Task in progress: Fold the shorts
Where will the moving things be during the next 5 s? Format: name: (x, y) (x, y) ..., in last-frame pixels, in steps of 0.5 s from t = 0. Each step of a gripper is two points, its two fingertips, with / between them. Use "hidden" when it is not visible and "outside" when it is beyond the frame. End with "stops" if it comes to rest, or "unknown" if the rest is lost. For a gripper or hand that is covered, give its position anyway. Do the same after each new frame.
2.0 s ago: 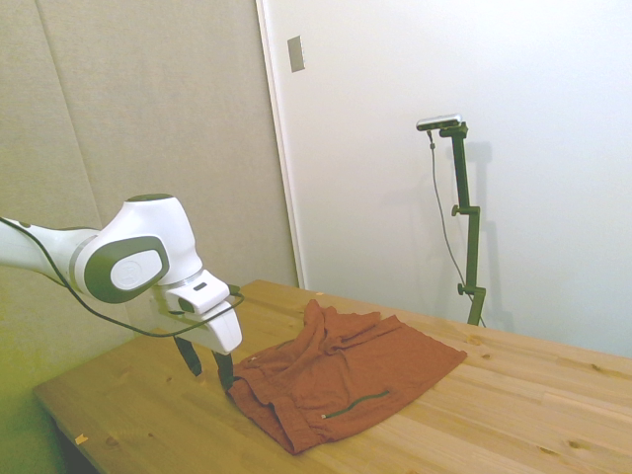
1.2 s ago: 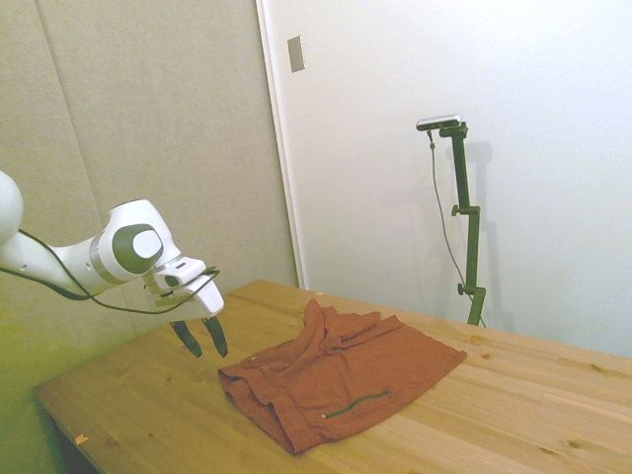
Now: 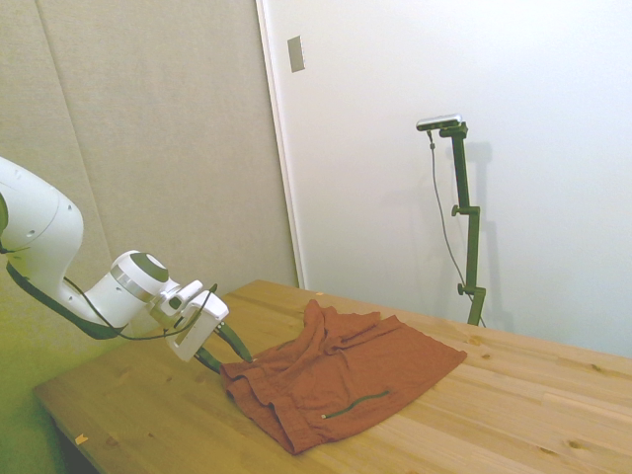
rust-orange shorts: (339, 373) (339, 373) (339, 373) (338, 374) (332, 379) (333, 381) (335, 381) (348, 391) (350, 396) stops
gripper: (247, 358)/(231, 374) (246, 361)/(229, 377) (240, 371)/(229, 380) (234, 385)/(230, 388) (219, 399)/(219, 399) (221, 397)/(221, 397) (244, 356)/(244, 356) (281, 381)/(281, 381) (287, 441)/(287, 441) (287, 451)/(283, 445) (308, 438)/(290, 414)

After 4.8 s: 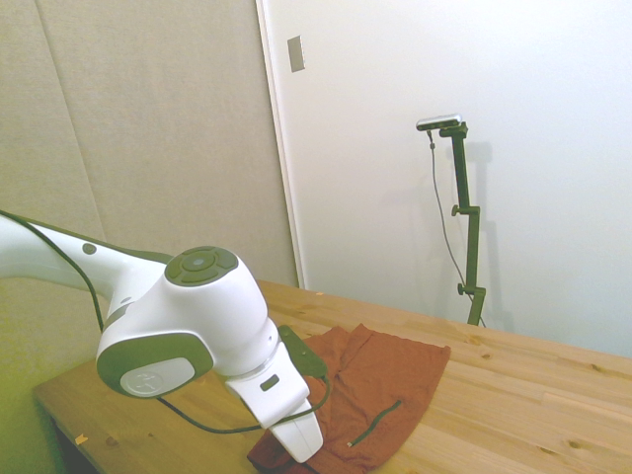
gripper: (296, 445)/(285, 429) (301, 405)/(274, 376) (244, 353)/(217, 353) (247, 336)/(226, 357) (265, 344)/(245, 367) (269, 342)/(250, 364) (296, 339)/(277, 361) (300, 336)/(281, 358) (284, 337)/(274, 348) (283, 341)/(280, 345) (298, 314)/(298, 314)

